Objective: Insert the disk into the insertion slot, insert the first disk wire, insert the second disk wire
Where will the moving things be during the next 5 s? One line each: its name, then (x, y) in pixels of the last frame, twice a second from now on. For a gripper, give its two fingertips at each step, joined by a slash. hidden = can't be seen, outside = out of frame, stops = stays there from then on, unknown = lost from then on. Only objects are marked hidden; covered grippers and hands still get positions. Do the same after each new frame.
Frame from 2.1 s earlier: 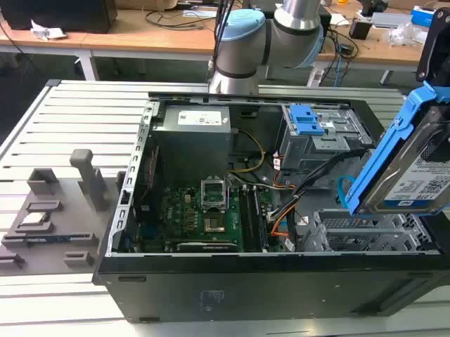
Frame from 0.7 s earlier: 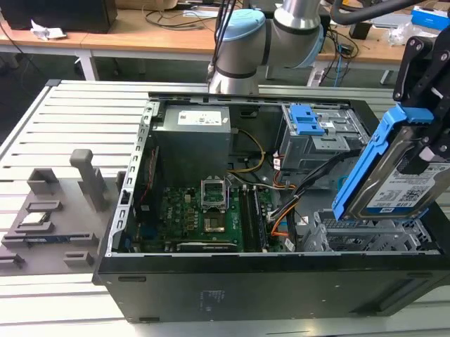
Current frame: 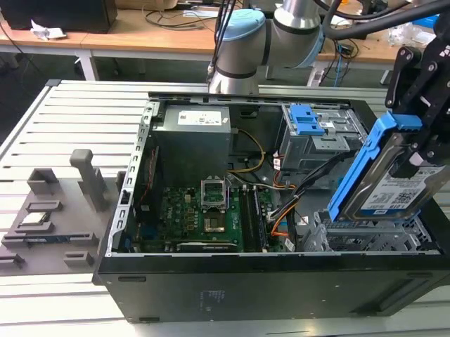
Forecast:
hard disk in blue caddy: (389, 171) (386, 174) (383, 177) (380, 179) (377, 182) (374, 185) (371, 189) (368, 194) (363, 203) (359, 213) (354, 223)
black two-finger gripper: (401, 174)/(396, 164) (398, 177)/(393, 167) (395, 179)/(389, 170) (391, 181)/(386, 172) (388, 184)/(382, 175) (384, 187)/(379, 178) (381, 191)/(376, 182) (378, 195)/(373, 186) (375, 199)/(368, 189) (373, 204)/(364, 191) (371, 208)/(359, 194)

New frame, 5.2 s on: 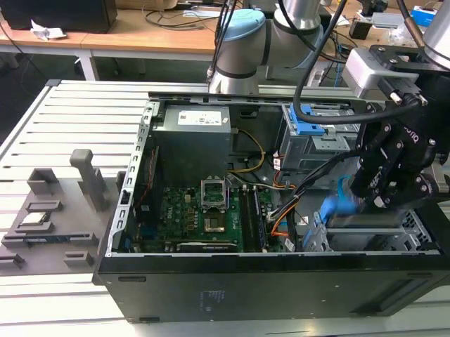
black two-finger gripper: (370, 210)/(357, 194) (368, 206)/(359, 196) (365, 201)/(362, 197) (365, 201)/(362, 197) (370, 199)/(367, 195) (380, 195)/(376, 190) (381, 193)/(375, 187) (381, 192)/(374, 184) (379, 191)/(372, 183) (375, 192)/(369, 185) (372, 194)/(368, 189)

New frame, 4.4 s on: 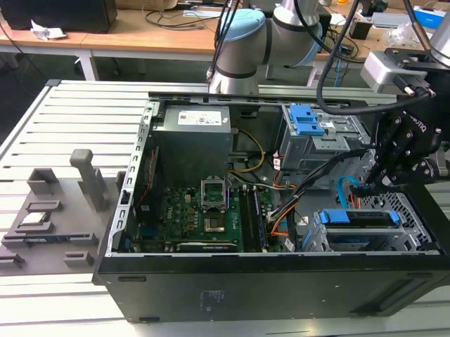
multicoloured disk power cable: (357, 198) (357, 198) (357, 198) (357, 198) (359, 200) (362, 203) (364, 205) stops
black two-finger gripper: (375, 192)/(369, 184) (372, 194)/(368, 188) (371, 194)/(367, 190) (371, 194)/(367, 190) (373, 201)/(369, 196) (376, 207)/(372, 202) (378, 212)/(373, 207) stops

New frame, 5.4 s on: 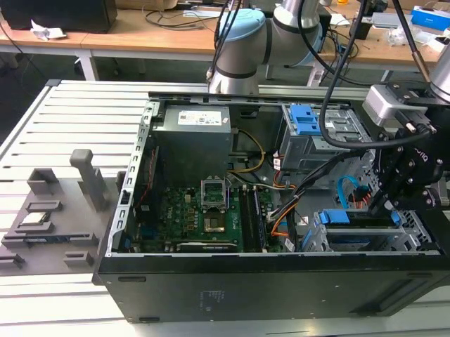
black two-finger gripper: (378, 216)/(373, 211) (378, 216)/(374, 211) (379, 216)/(375, 211) (384, 204)/(380, 199) (388, 195)/(384, 190) (392, 190)/(387, 185) (394, 193)/(385, 181) (393, 194)/(382, 179) (387, 194)/(377, 179) (378, 195)/(368, 181) (369, 197)/(360, 184)

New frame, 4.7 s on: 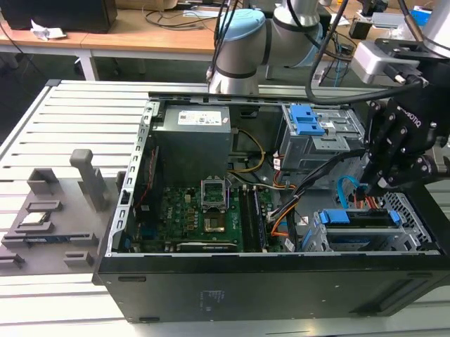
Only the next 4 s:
black two-finger gripper: (374, 195)/(365, 182) (366, 199)/(357, 185) (361, 200)/(355, 189) (360, 199)/(356, 194) (361, 203)/(357, 197) (363, 207)/(359, 201) (364, 210)/(360, 204) (363, 212)/(359, 207) (362, 214)/(358, 209)

